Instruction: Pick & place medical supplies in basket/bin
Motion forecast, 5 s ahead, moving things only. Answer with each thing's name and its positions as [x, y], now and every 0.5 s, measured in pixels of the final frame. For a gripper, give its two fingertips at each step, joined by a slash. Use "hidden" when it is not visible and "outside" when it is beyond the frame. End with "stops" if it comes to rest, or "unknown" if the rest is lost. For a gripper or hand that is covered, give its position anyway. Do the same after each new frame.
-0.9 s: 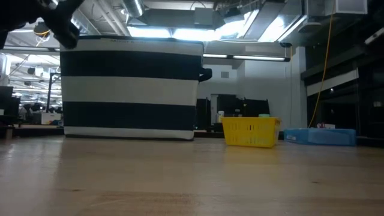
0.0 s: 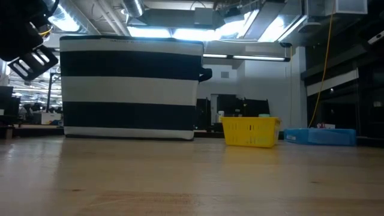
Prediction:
left gripper: [29, 80]/[58, 61] [41, 82]/[68, 55] [53, 83]/[78, 48] [60, 84]/[85, 44] stops
right gripper: outside outside outside [349, 81]/[330, 57] [324, 89]/[301, 58] stops

